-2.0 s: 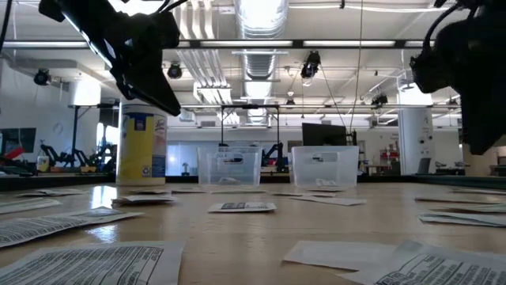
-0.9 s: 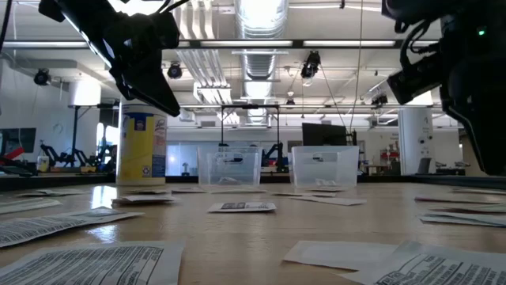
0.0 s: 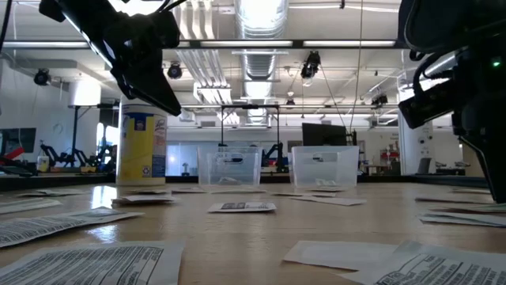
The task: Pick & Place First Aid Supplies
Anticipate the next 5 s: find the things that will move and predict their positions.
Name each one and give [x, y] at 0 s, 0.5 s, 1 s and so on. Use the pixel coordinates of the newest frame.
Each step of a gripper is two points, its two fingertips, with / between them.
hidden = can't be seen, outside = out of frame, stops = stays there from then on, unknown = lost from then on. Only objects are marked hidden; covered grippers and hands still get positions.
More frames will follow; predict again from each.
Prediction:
white wrapped bandage: [459, 201] [459, 197] [459, 193] [447, 158] [379, 95] [339, 93] [320, 111] [313, 133] [317, 146] [320, 163] [321, 182]
robot's left gripper: [178, 112]/[179, 109] [178, 113]/[179, 110] [178, 113]/[179, 110] [174, 116]/[174, 113] [172, 118]/[172, 115] [158, 128]/[158, 126] [141, 138]/[141, 138] [141, 139]/[140, 138] [141, 139]/[140, 138] [141, 139]/[140, 138] [135, 141]/[134, 140]
robot's right gripper: outside outside outside [478, 166]/[478, 166] [393, 107]/[393, 107] [344, 106]/[344, 106] [315, 112]/[315, 112] [324, 141]/[324, 141] [333, 154]/[333, 154] [334, 155]/[335, 155] [324, 137]/[329, 137]

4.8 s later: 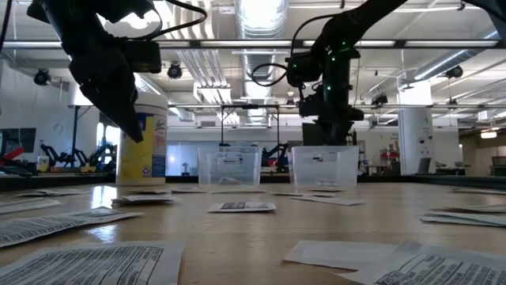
small square wipe packet: [149, 192] [149, 192] [149, 192] [149, 192] [149, 192] [149, 192] [149, 192] [150, 192] [155, 191] [160, 190] [157, 184]
robot's left gripper: [140, 139]/[139, 139] [134, 141]/[133, 140] [113, 149]/[114, 148] [126, 155]/[113, 159] [137, 163]/[123, 171] [138, 179]/[123, 189] [141, 180]/[128, 193] [137, 192]/[124, 204] [137, 207]/[128, 214] [138, 210]/[138, 211] [144, 187]/[144, 187]
robot's right gripper: [330, 152]/[334, 152] [325, 106]/[328, 107] [347, 96]/[349, 98] [372, 112]/[373, 114] [363, 107]/[365, 110] [360, 106]/[362, 109] [360, 107]/[361, 109] [359, 106]/[361, 109] [357, 105]/[358, 107] [357, 105]/[359, 107] [360, 103]/[361, 105]

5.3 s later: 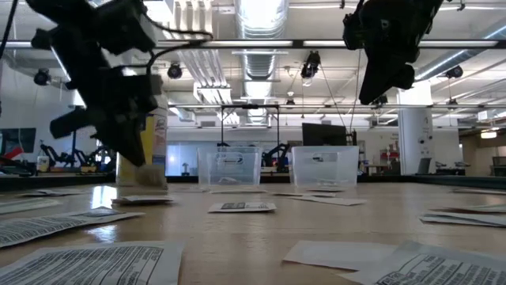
small square wipe packet: [151, 177] [185, 126] [209, 112] [219, 140] [226, 151] [227, 165] [226, 172] stops
robot's left gripper: [142, 162]/[142, 162] [174, 109]/[174, 109] [209, 90]/[209, 90] [215, 133]/[215, 133] [224, 141]/[224, 141] [229, 142]/[230, 143] [223, 118]/[226, 120] [217, 96]/[218, 95] [201, 100]/[199, 97] [196, 105]/[194, 103] [195, 108]/[193, 106]
robot's right gripper: [363, 101]/[364, 103] [365, 100]/[365, 102] [366, 99]/[367, 102] [366, 99]/[367, 102] [366, 99]/[367, 102] [371, 98]/[372, 101] [402, 103]/[402, 106] [470, 110]/[469, 114] outside outside outside

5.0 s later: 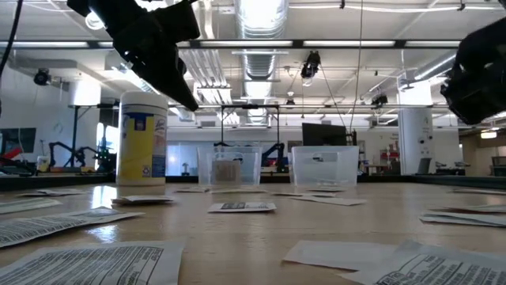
green-striped wrapped bandage: [479, 210] [478, 210] [476, 210] [471, 210] [472, 205] [470, 202] [459, 187] [449, 173] [446, 172] [439, 164] [438, 165]
robot's left gripper: [195, 108]/[193, 106] [196, 108]/[194, 106] [196, 107]/[194, 106] [197, 107]/[195, 105] [197, 107]/[194, 106] [197, 107]/[194, 106] [197, 106]/[195, 106] [197, 107]/[195, 106] [218, 89]/[217, 86] [226, 85]/[225, 76] [273, 81]/[273, 66]
robot's right gripper: outside outside outside outside outside outside [476, 163]/[477, 163] [455, 139]/[455, 139] [449, 136]/[449, 136] [440, 126]/[440, 126] [440, 124]/[440, 124]

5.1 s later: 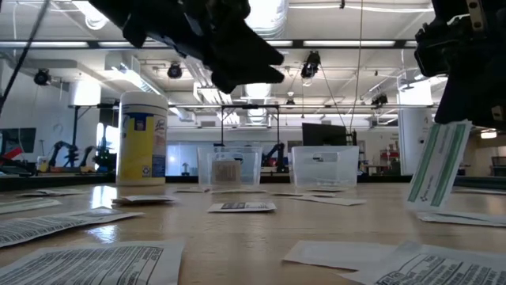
green-striped wrapped bandage: [439, 165] [427, 162] [411, 151] [392, 132] [379, 119] [379, 123] [345, 122] [320, 102] [304, 86] [290, 71] [284, 64]
robot's left gripper: [284, 80]/[284, 64] [331, 99]/[335, 81] [359, 129]/[364, 114] [372, 135]/[376, 119] [374, 130]/[376, 115] [373, 122]/[373, 122] [336, 128]/[336, 128] [317, 104]/[317, 104] [287, 66]/[287, 66] [282, 65]/[282, 65] [283, 64]/[283, 64]
robot's right gripper: [440, 124]/[440, 124] [433, 124]/[433, 124] [414, 117]/[414, 117] [404, 102]/[404, 102] [389, 87]/[389, 87] [389, 86]/[389, 87] [382, 67]/[383, 79] [371, 64]/[371, 72] [339, 58]/[342, 68] [300, 43]/[302, 52] [278, 46]/[280, 51]

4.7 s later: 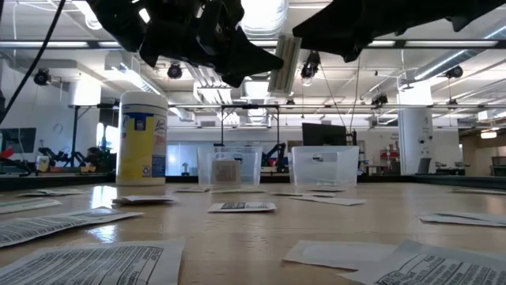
green-striped wrapped bandage: [285, 65] [284, 65] [284, 66] [284, 66] [284, 66] [284, 66] [284, 66] [286, 72] [299, 99] [314, 112] [322, 122]
robot's left gripper: [282, 65]/[282, 65] [282, 65]/[282, 65] [282, 66]/[282, 66] [282, 66]/[282, 66] [282, 66]/[282, 66] [282, 66]/[282, 66] [282, 66]/[282, 66] [276, 80]/[277, 76] [241, 74]/[241, 69] [226, 81]/[223, 73] [215, 84]/[209, 77]
robot's right gripper: [291, 37]/[293, 47] [282, 43]/[283, 46] [289, 44]/[289, 44] [292, 41]/[293, 48] [290, 50]/[291, 52] [291, 52]/[291, 52] [291, 53]/[291, 53] [293, 60]/[293, 60] [303, 90]/[303, 90] [317, 98]/[317, 98] [323, 123]/[323, 123]

